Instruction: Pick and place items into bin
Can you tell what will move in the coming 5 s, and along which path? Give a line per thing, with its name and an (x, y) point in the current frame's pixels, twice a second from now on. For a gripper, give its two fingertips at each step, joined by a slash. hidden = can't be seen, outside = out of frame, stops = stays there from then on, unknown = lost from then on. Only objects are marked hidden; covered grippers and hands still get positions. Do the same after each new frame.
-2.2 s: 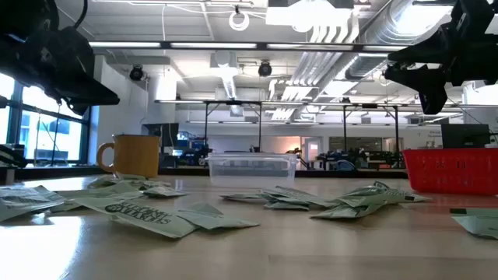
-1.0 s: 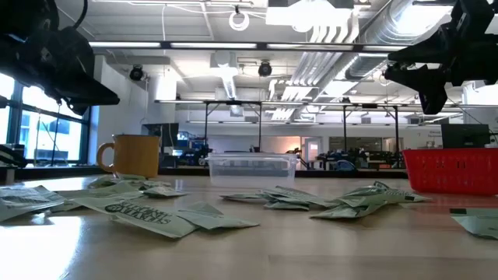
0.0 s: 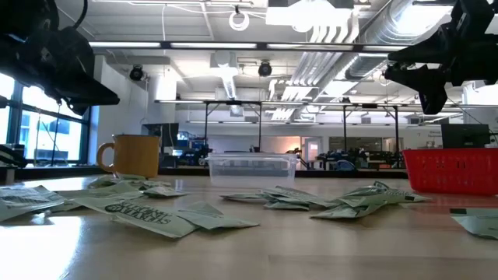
pale green tea packet: (408, 195) (408, 195) (408, 195) (408, 195) (408, 195) (408, 195) (408, 195) (408, 195) (409, 195) (346, 157) (277, 136)
robot's left gripper: (118, 102)/(116, 98) (118, 102)/(116, 98) (134, 48)/(133, 39) (133, 33)/(132, 24) (133, 31)/(131, 21) (133, 62)/(133, 53) (130, 71)/(130, 61) (129, 74)/(129, 65) (129, 74)/(129, 65) (129, 76)/(129, 66) (124, 84)/(125, 74)
robot's right gripper: (388, 61)/(385, 76) (388, 61)/(385, 76) (384, 58)/(384, 73) (404, 26)/(400, 43) (359, 19)/(360, 34) (402, 124)/(415, 133) (378, 181)/(408, 183) (384, 186)/(405, 187) (385, 199)/(405, 199) (341, 162)/(342, 163) (262, 125)/(262, 126)

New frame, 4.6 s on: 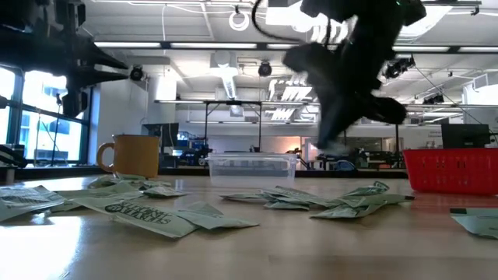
pale green tea packet: (331, 148) (263, 133) (257, 152) (251, 172) (249, 180) stops
pale green tea packet: (130, 179) (130, 179) (130, 179) (130, 179) (130, 179) (130, 179) (130, 179) (155, 152) (205, 138) (242, 165) (241, 177)
robot's left gripper: (128, 79)/(128, 69) (124, 86)/(124, 76) (123, 95)/(124, 87) (133, 125)/(133, 122) (135, 151)/(129, 152) (136, 161)/(126, 162) (138, 179)/(124, 181) (135, 181)/(135, 181) (233, 99)/(232, 99) (220, 125)/(216, 124) (167, 153)/(148, 154)
robot's right gripper: (313, 140)/(313, 140) (257, 131)/(259, 132) (272, 106)/(292, 109) (350, 105)/(361, 106) (351, 115)/(359, 115) (363, 140)/(370, 139) (361, 142)/(371, 142) (358, 138)/(369, 138) (380, 116)/(387, 115) (386, 116)/(390, 114) (384, 116)/(386, 114)

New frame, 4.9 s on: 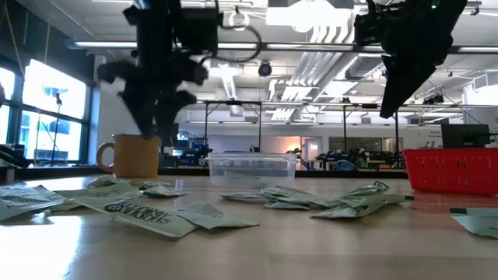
pale green tea packet: (156, 185) (157, 184) (167, 171) (223, 130) (254, 165) (258, 176) stops
pale green tea packet: (367, 191) (367, 191) (367, 191) (367, 191) (367, 191) (367, 191) (368, 191) (333, 179) (265, 138) (247, 167) (246, 177)
pale green tea packet: (391, 199) (391, 199) (391, 199) (391, 199) (391, 199) (391, 199) (391, 196) (353, 196) (340, 197) stops
robot's left gripper: (165, 144)/(147, 143) (169, 174)/(147, 178) (166, 182)/(164, 183) (239, 114)/(238, 114) (207, 122)/(198, 123) (152, 95)/(149, 92) (147, 98)/(142, 97) (150, 97)/(144, 97) (140, 99)/(136, 99) (91, 138)/(80, 136) (102, 159)/(115, 153)
robot's right gripper: (383, 115)/(386, 113) (383, 115)/(388, 115) (384, 116)/(389, 115) (383, 116)/(389, 113) (371, 122)/(365, 122) (346, 150)/(361, 161) (356, 190)/(382, 190) (343, 193)/(347, 194) (250, 120)/(250, 120) (265, 122)/(276, 125) (347, 127)/(354, 123)

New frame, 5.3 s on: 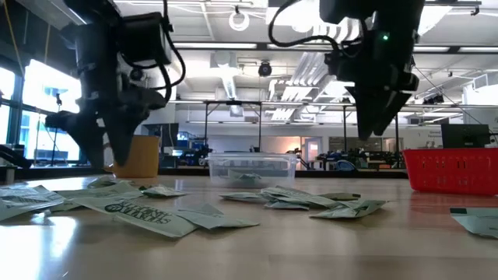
pale green tea packet: (103, 182) (96, 181) (210, 94) (232, 173) stops
pale green tea packet: (101, 184) (101, 184) (101, 184) (101, 184) (101, 184) (114, 176) (157, 166) (218, 169) (255, 170) stops
pale green tea packet: (338, 197) (338, 197) (338, 197) (338, 197) (338, 197) (338, 197) (338, 197) (338, 197) (336, 196) (331, 193) (325, 190)
robot's left gripper: (99, 172)/(122, 168) (85, 190)/(96, 191) (210, 101)/(210, 101) (198, 133)/(206, 125) (119, 159)/(100, 161) (115, 183)/(101, 187) (198, 116)/(197, 116) (228, 134)/(225, 135) (153, 97)/(147, 90) (131, 97)/(125, 93) (130, 97)/(122, 94)
robot's right gripper: (363, 139)/(377, 133) (366, 145)/(376, 138) (360, 113)/(373, 111) (365, 115)/(378, 113) (358, 114)/(368, 112) (358, 114)/(369, 112) (360, 115)/(371, 111) (362, 115)/(373, 112) (370, 134)/(362, 140) (337, 176)/(339, 172) (332, 208)/(333, 202)

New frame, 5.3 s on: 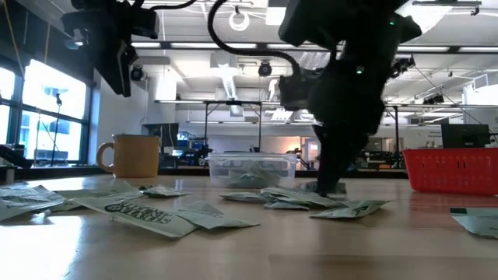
pale green tea packet: (322, 188) (304, 183) (287, 178) (272, 174) stops
pale green tea packet: (6, 189) (6, 189) (6, 189) (6, 188) (5, 185) (143, 128) (242, 148) (253, 171) stops
pale green tea packet: (16, 191) (16, 191) (16, 191) (16, 191) (17, 190) (46, 185) (54, 189) (54, 189) (56, 189) (109, 156) (234, 112)
robot's left gripper: (130, 97)/(123, 94) (106, 116)/(102, 112) (21, 128)/(31, 121) outside outside (158, 118)/(158, 118) (223, 144)/(225, 142) (100, 136)/(94, 130) (50, 175)/(64, 174) (78, 177)/(79, 177) (239, 113)/(240, 113)
robot's right gripper: (318, 186)/(319, 186) (270, 139)/(274, 144) (300, 130)/(307, 135) (314, 138)/(318, 137) (316, 139)/(320, 137) (325, 121)/(330, 118) (371, 95)/(378, 93) (351, 130)/(356, 129) (350, 131)/(355, 131) (356, 134)/(362, 132) (354, 133)/(360, 131)

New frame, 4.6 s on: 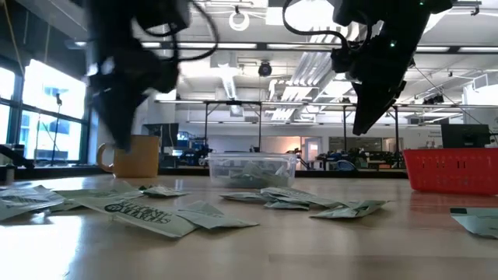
pale green tea packet: (122, 148) (239, 123) (261, 169) stops
pale green tea packet: (28, 192) (28, 192) (28, 192) (28, 190) (76, 184) (156, 176) (236, 167) stops
pale green tea packet: (478, 222) (478, 222) (478, 222) (478, 222) (478, 222) (478, 222) (478, 222) (478, 222) (478, 224) (442, 213) (418, 205)
robot's left gripper: (126, 153)/(127, 152) (244, 128)/(245, 127) (143, 120)/(137, 111) (38, 182)/(3, 184) (68, 184)/(67, 184) (234, 120)/(234, 120) (198, 125)/(192, 116) (133, 129)/(124, 124) (138, 127)/(126, 125) (139, 127)/(126, 126) (142, 127)/(129, 127)
robot's right gripper: (355, 133)/(361, 132) (353, 133)/(360, 130) (350, 132)/(355, 129) (345, 129)/(347, 128) (346, 130)/(351, 129) (362, 110)/(371, 110) (386, 119)/(373, 121) outside/(475, 133) outside/(471, 216) (463, 223)/(449, 215) (428, 143)/(419, 146)

